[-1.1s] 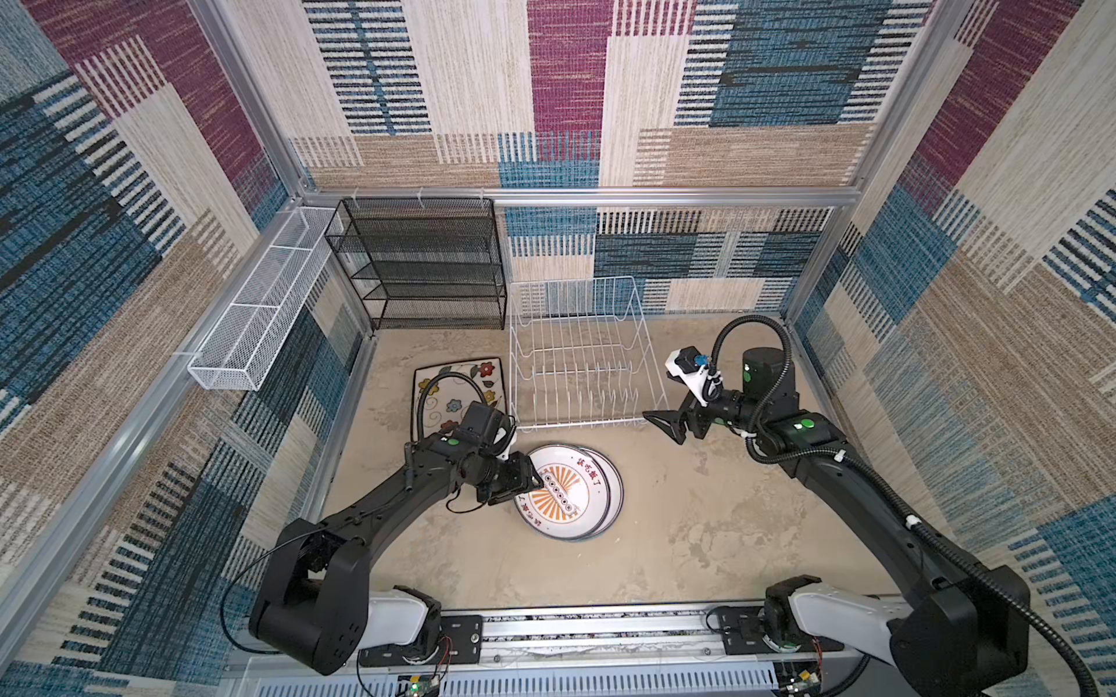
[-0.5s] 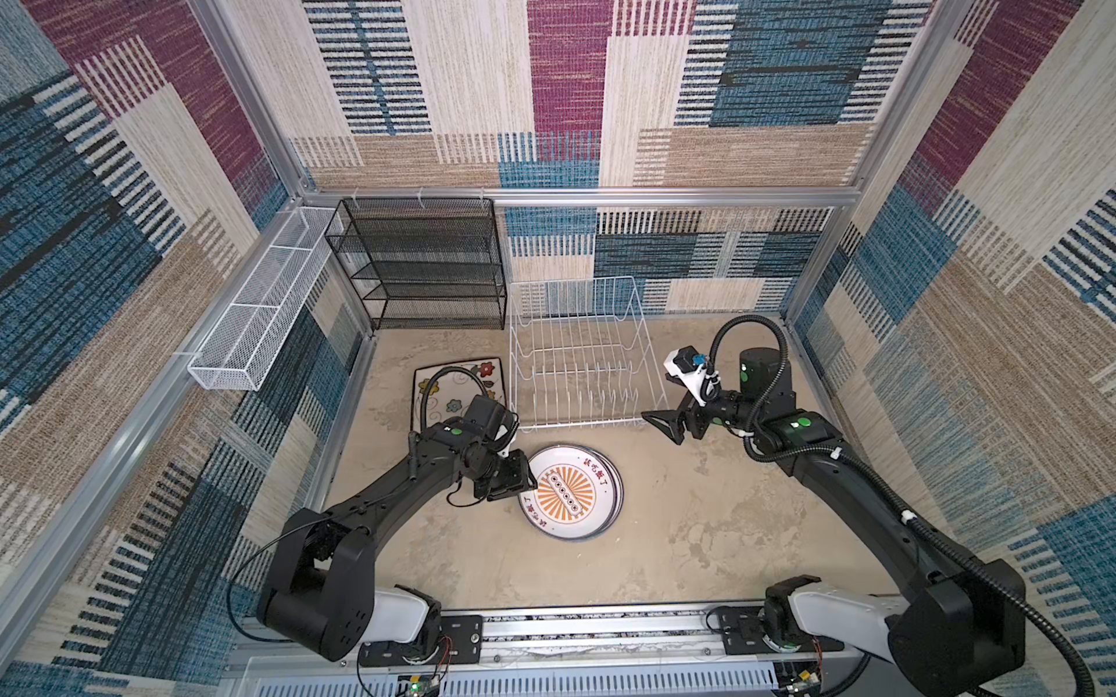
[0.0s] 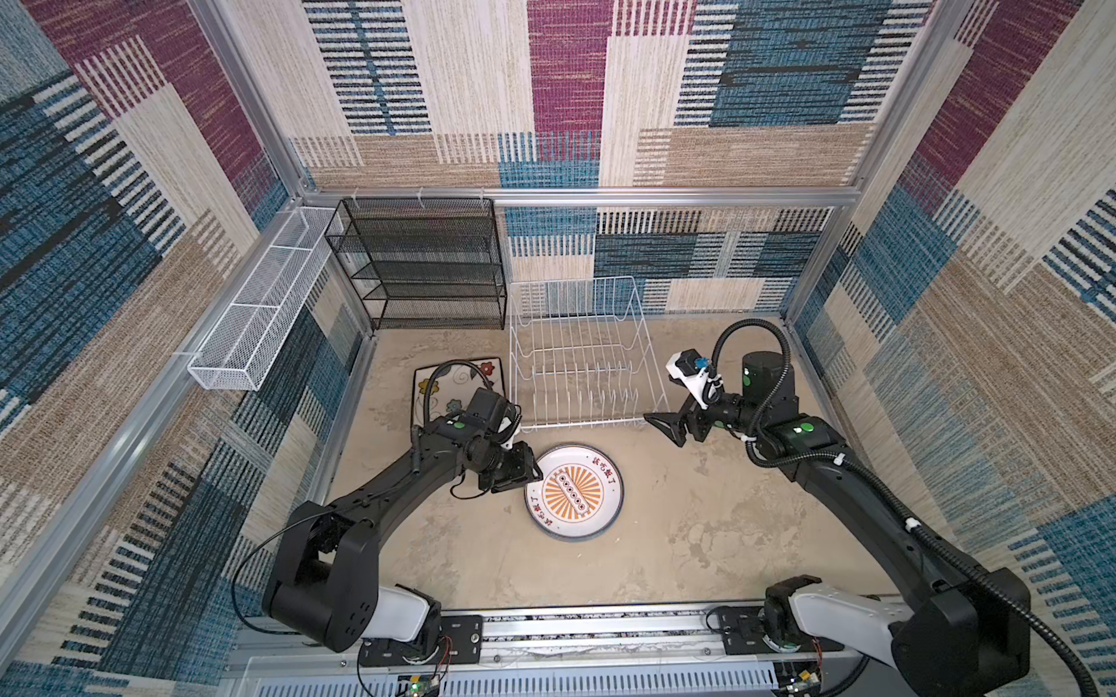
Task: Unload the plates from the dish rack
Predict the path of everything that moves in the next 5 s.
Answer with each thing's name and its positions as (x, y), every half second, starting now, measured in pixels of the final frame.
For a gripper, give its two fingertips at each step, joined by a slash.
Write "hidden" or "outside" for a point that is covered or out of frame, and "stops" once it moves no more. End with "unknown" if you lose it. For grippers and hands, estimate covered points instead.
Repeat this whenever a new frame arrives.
robot's left gripper: (523, 484)/(542, 477) (490, 431)/(530, 425) (421, 417)/(474, 414) (410, 430)/(460, 427) (400, 437)/(448, 429) (407, 441)/(454, 434) (412, 425)/(458, 420) (408, 422)/(452, 416) (409, 423)/(453, 416) (408, 422)/(452, 416) (427, 419)/(434, 418)
robot's right gripper: (645, 416)/(669, 378) (661, 391)/(698, 359) (729, 372)/(782, 369) (740, 408)/(788, 418) (739, 409)/(786, 419) (723, 408)/(769, 411) (722, 404)/(768, 406) (721, 404)/(766, 406) (721, 404)/(766, 406) (721, 404)/(766, 406) (734, 405)/(754, 406)

